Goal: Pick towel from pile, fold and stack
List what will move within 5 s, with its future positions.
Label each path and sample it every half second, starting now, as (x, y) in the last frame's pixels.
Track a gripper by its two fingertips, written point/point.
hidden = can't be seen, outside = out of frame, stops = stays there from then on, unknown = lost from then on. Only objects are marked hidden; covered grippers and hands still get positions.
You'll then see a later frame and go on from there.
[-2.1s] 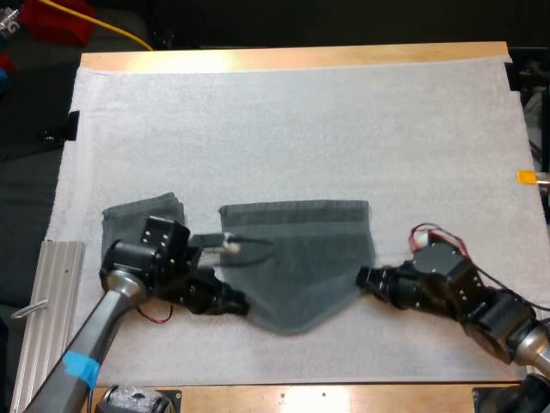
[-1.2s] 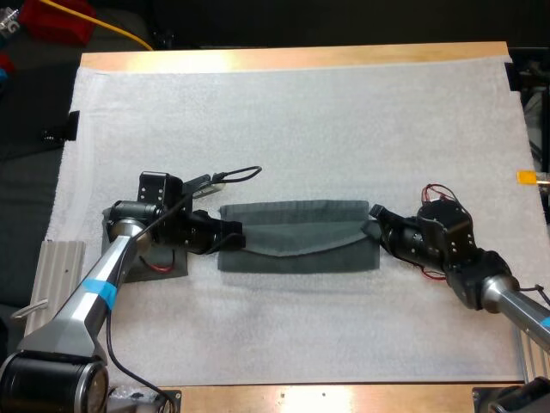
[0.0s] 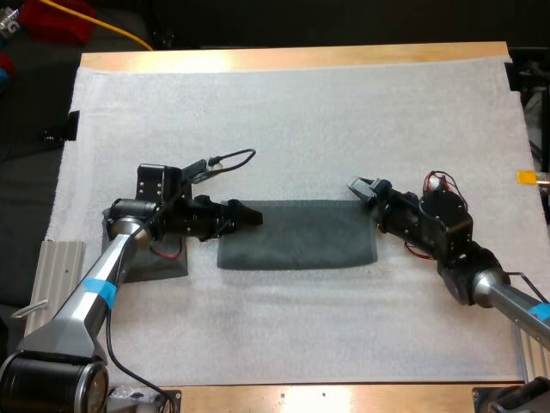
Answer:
dark gray towel: (297, 235) (297, 235) (297, 235) (297, 235) (297, 235) (297, 235) (297, 235) (297, 235) (297, 235) (298, 236) (321, 239)
robot's left gripper: (241, 222)/(262, 207) (232, 236)/(255, 228) (215, 239)/(240, 237) (195, 257)/(224, 258) (198, 258)/(226, 259) (201, 250)/(228, 252) stops
robot's right gripper: (355, 183)/(371, 193) (352, 203)/(372, 204) (373, 232)/(397, 229) (400, 250)/(430, 242) (398, 240)/(429, 231) (402, 218)/(426, 218) (383, 225)/(402, 226) (374, 234)/(393, 236) (342, 236)/(359, 239) (347, 238)/(349, 239) (384, 243)/(385, 243)

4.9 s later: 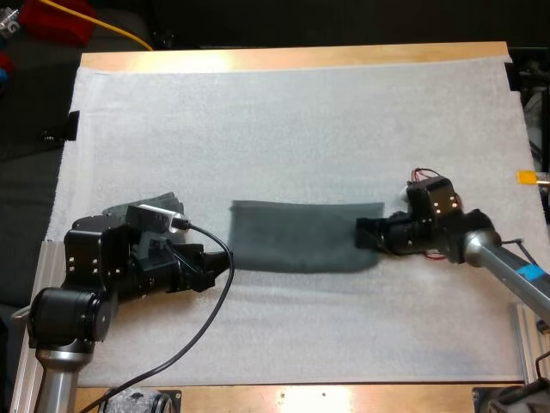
dark gray towel: (306, 237) (370, 243) (388, 244) (367, 244) (366, 245) (364, 246) stops
robot's left gripper: (204, 249)/(230, 250) (202, 252)/(229, 252) (202, 254)/(229, 253) (202, 254)/(229, 253) (204, 254)/(230, 254) (204, 254)/(230, 254) (204, 254)/(230, 254) (204, 254)/(230, 254) (209, 256)/(234, 257) (209, 256)/(234, 257) (216, 254)/(240, 256)
robot's right gripper: (369, 239)/(370, 239) (442, 238)/(443, 237) (426, 238)/(427, 237) (366, 246)/(367, 246) (356, 248)/(364, 245) (334, 253)/(361, 245) (310, 271)/(335, 264) (311, 257)/(337, 249) (345, 239)/(375, 225) (391, 255)/(425, 238) (398, 264)/(431, 244)

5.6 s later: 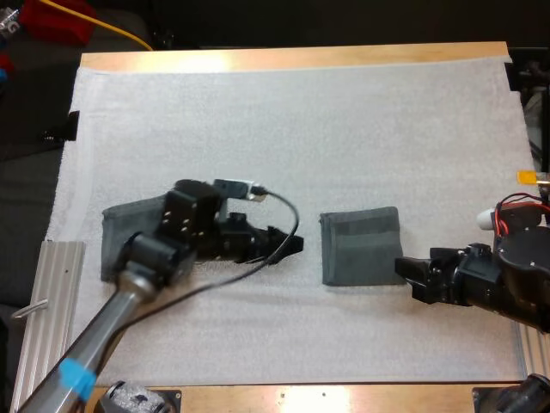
dark gray towel: (362, 247) (362, 247) (362, 247) (365, 246) (370, 247) (341, 235) (272, 221) (190, 210) (156, 215) (145, 223) (134, 235)
robot's left gripper: (280, 236)/(308, 232) (309, 245)/(336, 234) (310, 256)/(337, 242) (345, 263)/(372, 246) (364, 260)/(377, 253) (348, 237)/(349, 237) (269, 219)/(271, 218) (191, 210)/(193, 211) (152, 215)/(154, 215) (127, 228)/(129, 228) (99, 229)/(139, 226)

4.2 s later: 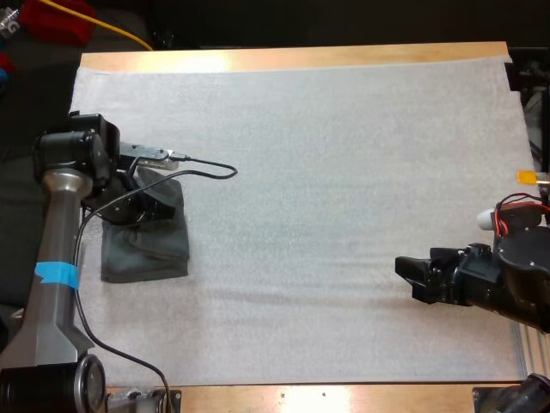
dark gray towel: (151, 216) (140, 228) (134, 236) stops
robot's left gripper: (148, 217)/(150, 216) (118, 228)/(126, 227) (107, 230)/(143, 226) (125, 252)/(160, 246) (128, 238)/(161, 230) (123, 201)/(157, 194) (132, 214)/(165, 207) (104, 167)/(141, 159) (88, 177)/(129, 169) (105, 181)/(149, 180) (97, 230)/(143, 232)
robot's right gripper: (398, 265)/(430, 245) (398, 265)/(430, 245) (398, 265)/(430, 245) (398, 265)/(430, 245) (398, 265)/(430, 245) (398, 265)/(430, 245) (398, 265)/(430, 245) (398, 265)/(430, 244) (423, 241)/(462, 223) (490, 210)/(536, 201) (523, 225)/outside

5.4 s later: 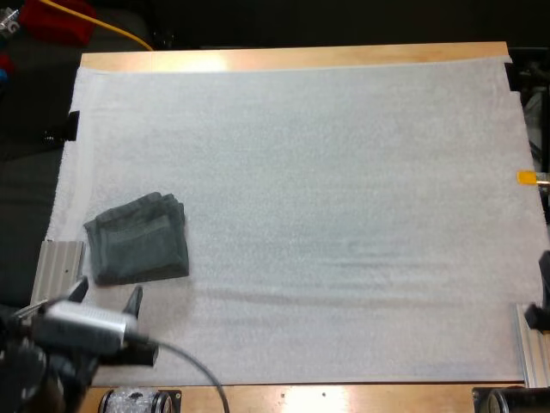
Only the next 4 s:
robot's left gripper: (87, 290)/(135, 294) (77, 358)/(127, 364) (87, 365)/(134, 370) (109, 308)/(152, 312) (120, 299)/(161, 302) stops
robot's right gripper: (546, 264)/outside outside outside (531, 298)/outside (508, 293)/outside stops

